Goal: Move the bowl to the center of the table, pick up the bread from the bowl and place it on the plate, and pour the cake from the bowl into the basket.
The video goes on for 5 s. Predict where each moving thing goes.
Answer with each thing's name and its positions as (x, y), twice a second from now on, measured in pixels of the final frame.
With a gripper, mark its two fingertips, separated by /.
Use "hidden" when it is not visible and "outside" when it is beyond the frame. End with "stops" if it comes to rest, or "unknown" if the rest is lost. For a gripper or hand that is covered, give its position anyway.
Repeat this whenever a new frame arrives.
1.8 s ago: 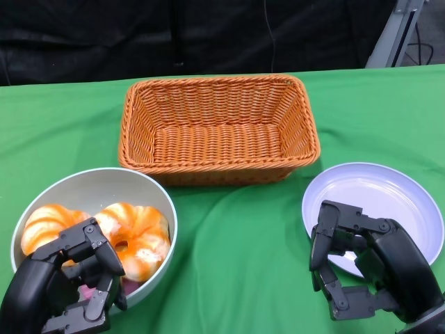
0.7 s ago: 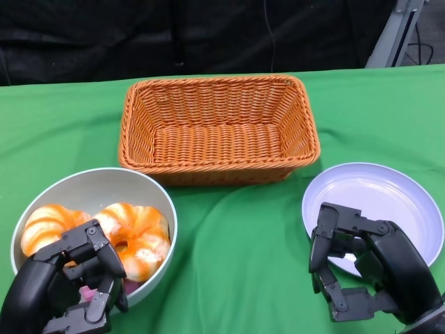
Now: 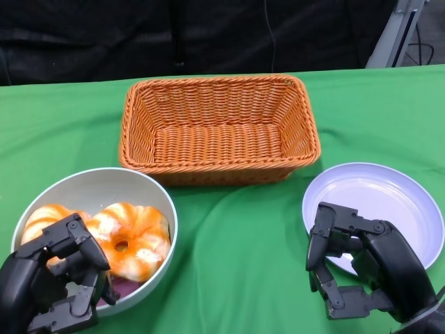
grey bowl: (94, 242) (94, 242) (94, 242) (94, 242) (94, 242) (94, 242) (107, 246) (120, 250) (133, 255) (159, 258) (182, 260)
ring bread with white patches: (127, 241) (127, 241) (127, 241) (127, 241) (127, 241) (127, 241) (141, 244) (154, 247) (168, 249) (192, 253) (214, 257)
orange striped ring bread: (62, 236) (62, 236) (62, 236) (62, 236) (62, 236) (62, 236) (74, 242) (87, 248) (99, 255) (124, 260) (146, 263)
pink cake: (109, 293) (109, 293) (109, 293) (109, 293) (109, 293) (109, 293) (124, 297) (139, 301) (154, 305) (178, 309) (199, 313)
yellow cake with green topping: (99, 270) (99, 270) (99, 270) (99, 270) (99, 270) (99, 270) (114, 274) (129, 278) (143, 282) (168, 286) (190, 289)
chocolate cake: hidden hidden (79, 272) (79, 272) (79, 272) (79, 272) (92, 277) (105, 282) (118, 287) (141, 291) (161, 293)
left gripper: (102, 272)/(107, 268) (56, 231)/(62, 202) (18, 209)/(25, 164) (0, 212)/(10, 167) outside (8, 216)/(0, 182) (21, 218)/(21, 193) (34, 221)/(41, 205) (47, 223)/(62, 216) (68, 227)/(86, 222) (87, 228)/(107, 226)
right gripper: (312, 268)/(308, 269) (308, 263)/(303, 264) (305, 261)/(299, 261) (304, 261)/(298, 262) (302, 262)/(296, 262) (300, 262)/(293, 262) (299, 260)/(293, 262) (298, 259)/(292, 261) (298, 258)/(291, 260) (296, 257)/(290, 259) (295, 256)/(288, 258)

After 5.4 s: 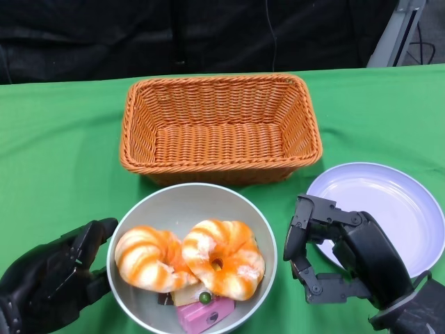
left gripper: (97, 223)/(116, 222) (71, 204)/(80, 195) (47, 196)/(49, 175) (25, 203)/(24, 166) (23, 221)/(34, 210) (33, 219)/(48, 209) (48, 222)/(65, 215) (59, 223)/(75, 218) stops
right gripper: (293, 257)/(286, 259) (292, 258)/(285, 259) (292, 256)/(283, 257) (295, 252)/(280, 251) (286, 275)/(257, 235) (270, 296)/(234, 220) (234, 292)/(203, 218) (204, 296)/(175, 228) (200, 297)/(170, 227) (200, 295)/(170, 223) (207, 296)/(178, 232)

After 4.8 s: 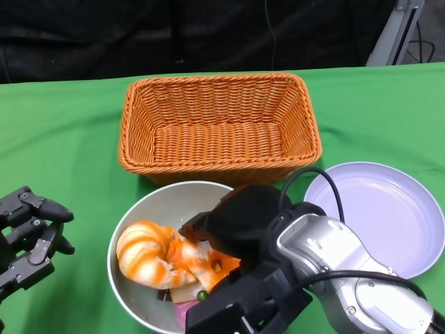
grey bowl: (192, 258) (192, 258) (192, 258) (192, 258) (187, 258) (181, 257) stops
ring bread with white patches: (223, 261) (223, 262) (221, 264) (219, 265) (213, 263) (210, 258) (206, 250) (195, 228) (202, 223) (218, 195) (255, 157)
orange striped ring bread: (157, 255) (157, 255) (156, 257) (158, 256) (152, 258) (146, 255) (144, 248) (141, 243) (163, 228) stops
pink cake: (203, 312) (203, 312) (202, 314) (203, 314) (200, 311) (195, 308) stops
yellow cake with green topping: (195, 286) (195, 287) (195, 289) (195, 289) (192, 286) (186, 283) stops
chocolate cake: (168, 287) (168, 287) (168, 287) (168, 287) (164, 287) (159, 286) stops
right gripper: (207, 296)/(179, 232) (208, 298)/(176, 234) (210, 302)/(174, 237) (212, 300)/(176, 239) (203, 292)/(168, 238) (191, 285)/(161, 237) (186, 271)/(159, 227) (165, 241)/(145, 197) (168, 231)/(154, 193) (178, 197)/(174, 157) (223, 149)/(219, 110)

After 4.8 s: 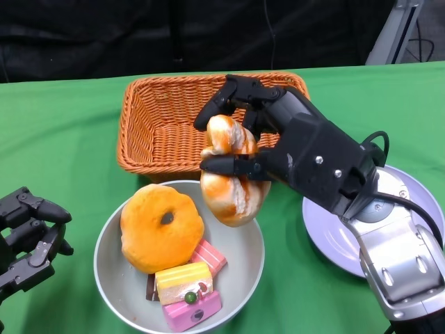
ring bread with white patches: (234, 171) (285, 136) (335, 148) (350, 216) (358, 231) (363, 228) (369, 221) (371, 217) (364, 220) (359, 222) (359, 222)
lavender plate: (373, 221) (373, 221) (373, 221) (373, 221) (373, 221) (373, 221) (376, 217) (383, 211) stops
right gripper: (200, 165)/(196, 126) (257, 126)/(254, 86) (310, 138)/(310, 100) (321, 207)/(319, 174) (328, 223)/(326, 193) (333, 221)/(332, 190) (339, 220)/(339, 179) (343, 225)/(341, 170) (340, 218)/(336, 160) (334, 215)/(330, 157) (330, 207)/(325, 150)

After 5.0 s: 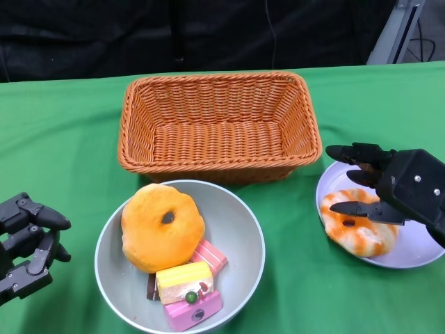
left gripper: (56, 231)/(70, 225) (56, 229)/(71, 224) (57, 228)/(72, 222) (59, 226)/(73, 220) (64, 223)/(74, 217) (70, 221)/(78, 214) (71, 220)/(76, 212) (66, 220)/(76, 213) (61, 220)/(76, 214) stops
right gripper: (330, 207)/(325, 150) (296, 223)/(279, 155) (261, 241)/(232, 165) (223, 264)/(181, 188) (197, 264)/(148, 197) (195, 257)/(142, 195) (201, 252)/(147, 196) (200, 254)/(149, 201) (199, 256)/(152, 207) (197, 257)/(153, 211) (193, 254)/(153, 212)

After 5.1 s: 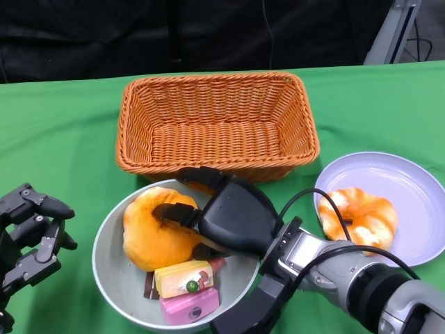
grey bowl: (177, 255) (176, 255) (173, 256) (164, 257) (158, 256) (158, 258) (161, 257) stops
orange striped ring bread: (163, 229) (163, 229) (162, 230) (163, 225) (167, 224) (167, 225) (161, 224) (162, 221) stops
pink cake: (190, 306) (189, 305) (185, 307) (163, 309) (145, 306) (147, 311) (158, 312) (160, 310) stops
yellow cake with green topping: (184, 279) (183, 278) (179, 280) (163, 282) (152, 280) (152, 283) (159, 284) (161, 283) stops
red striped cake: (207, 259) (206, 258) (205, 261) (199, 269) (193, 273) (193, 275) (196, 270) (198, 268) (198, 268) hidden (199, 268)
chocolate cake: (154, 283) (154, 283) (152, 282) (141, 274) (136, 266) (138, 266) (140, 271) stops
left gripper: (59, 220)/(74, 214) (60, 220)/(75, 213) (60, 221)/(75, 215) (60, 222)/(74, 216) (60, 222)/(75, 216) (62, 222)/(76, 216) (76, 224)/(76, 218) (78, 222)/(80, 207) (79, 219)/(72, 211) (67, 219)/(70, 214) (57, 218)/(66, 212)
right gripper: (193, 253)/(152, 212) (192, 251)/(153, 213) (191, 251)/(156, 216) (189, 241)/(165, 219) (186, 237)/(168, 224) (181, 241)/(162, 232) (165, 247)/(129, 221) (157, 260)/(111, 225) (159, 276)/(113, 240) (168, 286)/(125, 250) (173, 281)/(133, 243)

